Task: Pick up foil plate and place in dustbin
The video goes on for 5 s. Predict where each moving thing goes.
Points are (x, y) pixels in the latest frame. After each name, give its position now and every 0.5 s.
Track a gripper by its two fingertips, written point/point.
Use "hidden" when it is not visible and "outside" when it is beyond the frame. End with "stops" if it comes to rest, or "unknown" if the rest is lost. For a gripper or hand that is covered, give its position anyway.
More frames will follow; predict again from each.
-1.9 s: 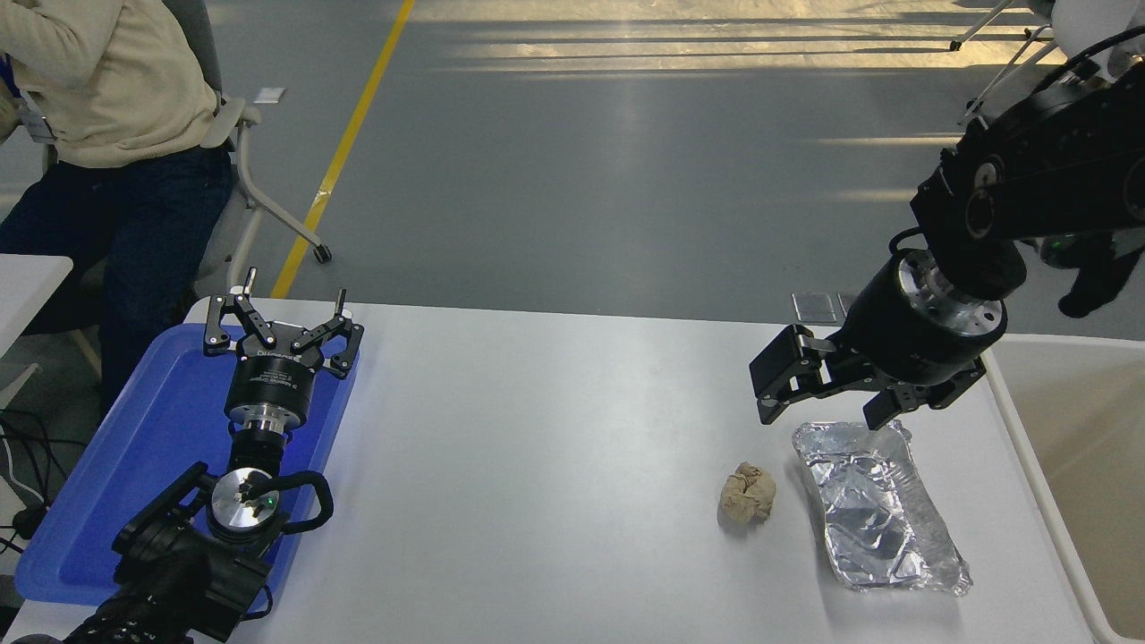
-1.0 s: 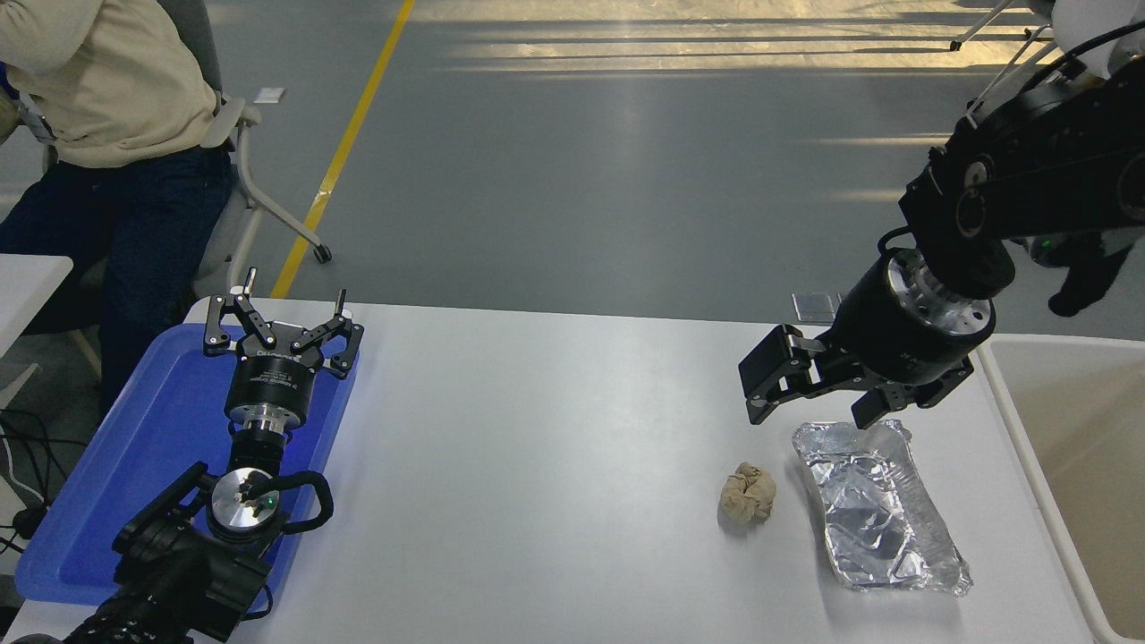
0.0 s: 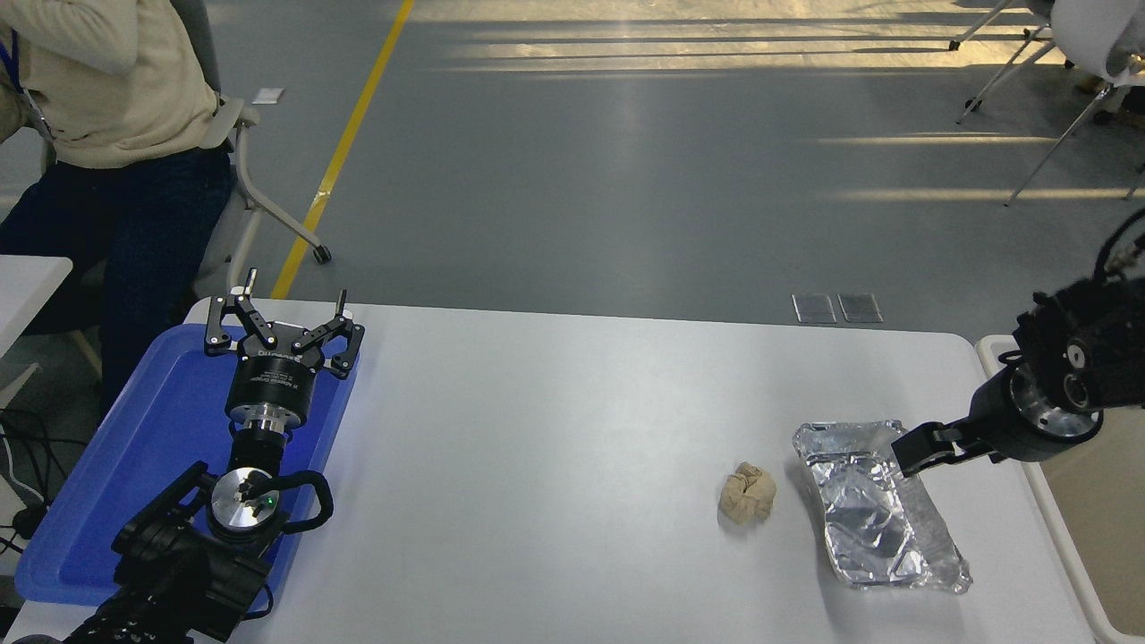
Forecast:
silver foil plate: (877, 506) (877, 506) (877, 506) (877, 506) (877, 508) (875, 501) (872, 490) (871, 460) (878, 399) (881, 370) (878, 349)
robot's right gripper: (911, 464)/(994, 453) (926, 490)/(1002, 475) (913, 503)/(987, 493) (895, 513)/(965, 507) (906, 509)/(935, 507) (917, 504)/(917, 504) (917, 494)/(917, 494) (916, 453)/(916, 453) (932, 404)/(932, 404) (932, 361)/(932, 361) (933, 343)/(933, 343)

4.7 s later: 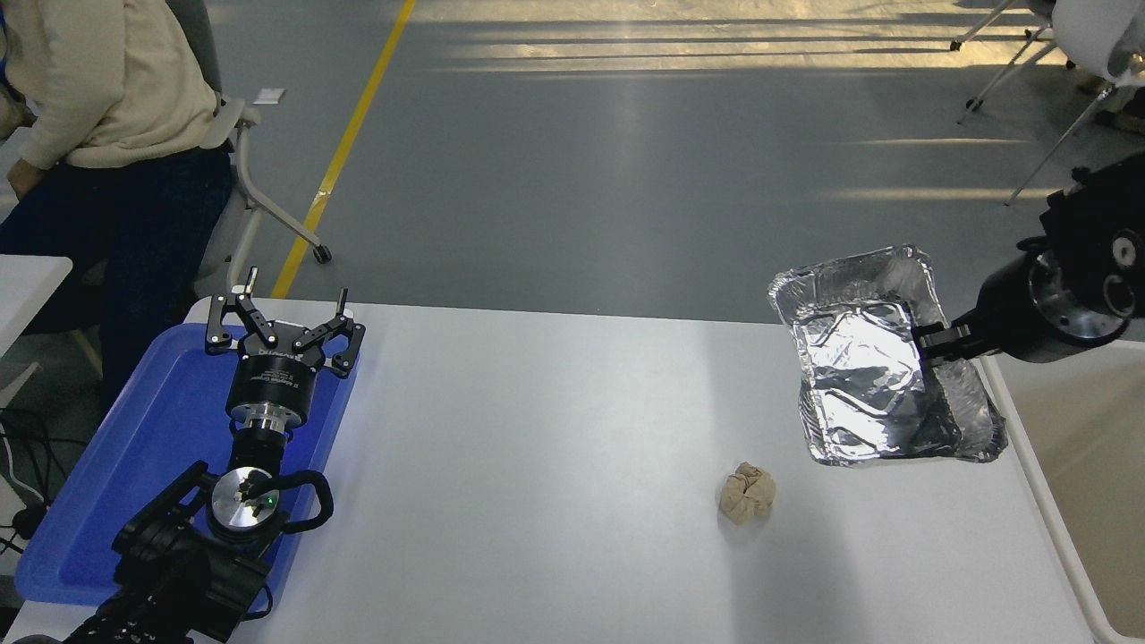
silver foil plate: (882, 360) (875, 342) (872, 335) (873, 330) (918, 335) (1046, 357) (1143, 376) hidden hidden (1143, 454) (1132, 473)
robot's right gripper: (938, 352)/(938, 352) (931, 333)/(931, 333) (931, 325)/(931, 325) (928, 326)/(928, 326) (957, 330)/(957, 330) (1102, 355)/(1102, 355) outside outside outside outside outside

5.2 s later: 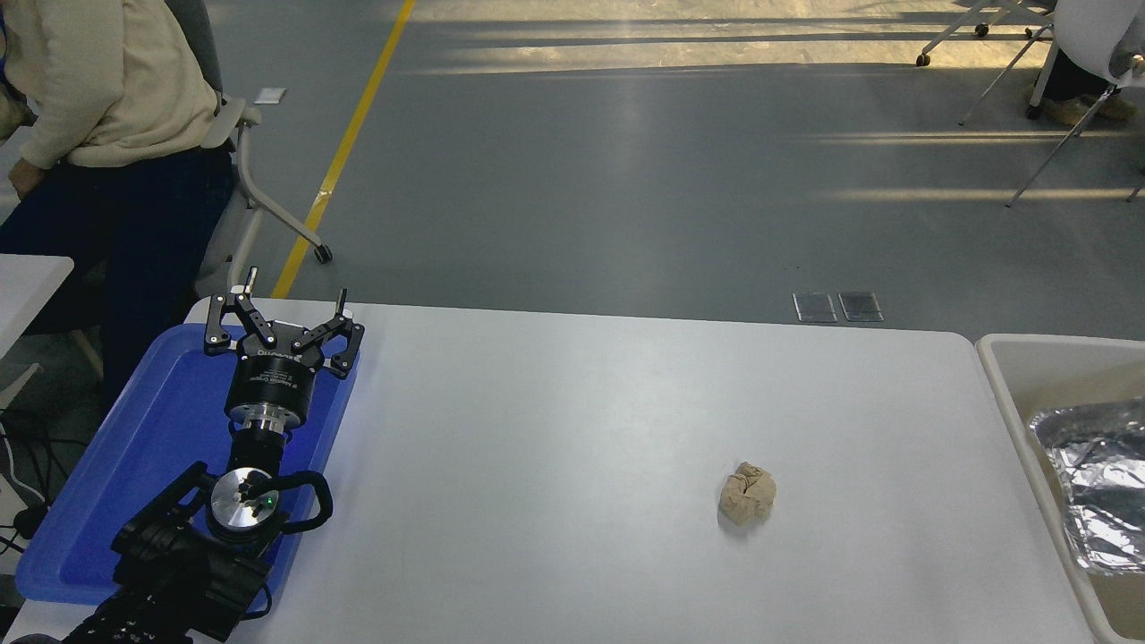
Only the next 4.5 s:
robot's right gripper: outside outside (1127, 405)/outside (1073, 376)/outside (965, 379)/(1046, 384) (882, 392)/(960, 390) (804, 404)/(881, 398) (760, 407)/(840, 410) (745, 390)/(826, 400) (740, 390)/(823, 400)

